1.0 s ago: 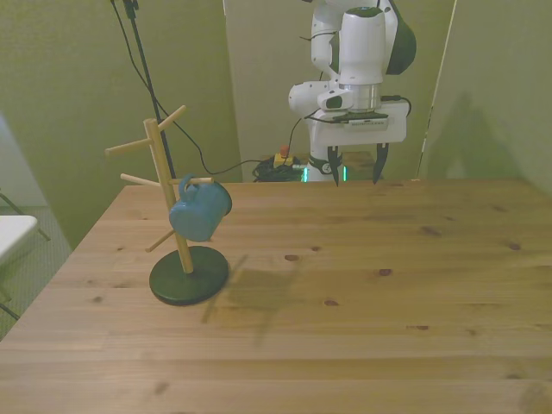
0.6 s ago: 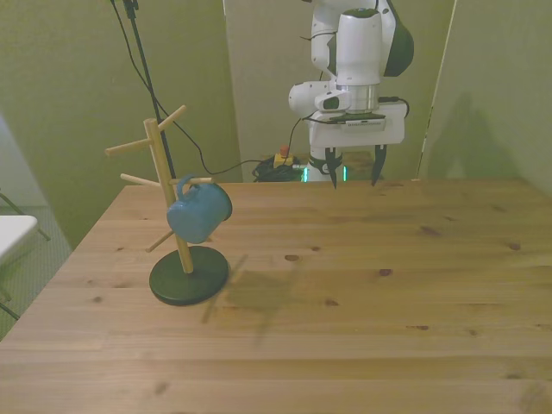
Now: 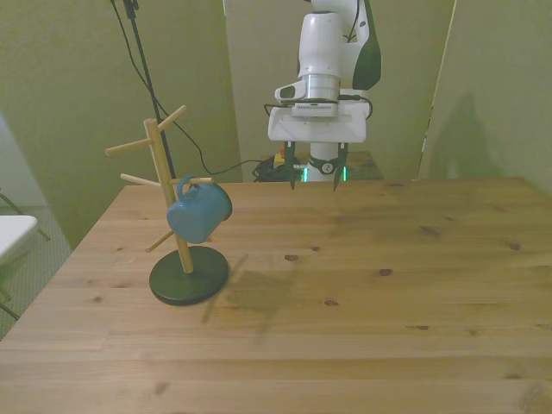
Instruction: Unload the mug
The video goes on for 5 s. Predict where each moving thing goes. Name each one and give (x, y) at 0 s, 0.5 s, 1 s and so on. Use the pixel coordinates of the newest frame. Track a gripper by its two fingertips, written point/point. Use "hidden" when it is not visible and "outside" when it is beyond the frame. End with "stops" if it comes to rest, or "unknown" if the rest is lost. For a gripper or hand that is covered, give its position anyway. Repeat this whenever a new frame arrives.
blue mug: (199, 210) (199, 210) (200, 209) (200, 209) (198, 210) (198, 208) (196, 206) (194, 205) (196, 198) (216, 198) (269, 208)
gripper: (298, 187)/(335, 188) (264, 189)/(302, 192) (238, 194)/(277, 198) (211, 193)/(247, 198) (187, 214)/(222, 222) (187, 219)/(221, 227) (197, 224)/(218, 229) (208, 227)/(211, 228) (211, 220)/(211, 220) (230, 219)/(230, 219) (283, 231)/(283, 231)

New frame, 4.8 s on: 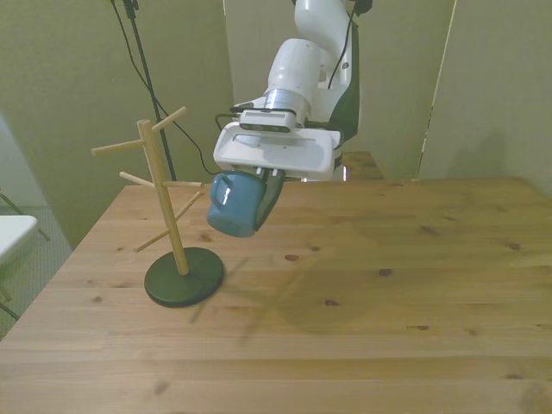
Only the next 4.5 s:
blue mug: (237, 203) (316, 215) (348, 203) (356, 190) (346, 198) (341, 207) (336, 216) (335, 219) stops
gripper: (255, 225)/(255, 225) (337, 237)/(337, 237) (369, 222)/(369, 222) (377, 198)/(377, 198) (366, 205)/(366, 205) (356, 218)/(356, 218) (354, 223)/(354, 223) (354, 227)/(354, 227) (352, 228)/(353, 227) (343, 223)/(363, 222)

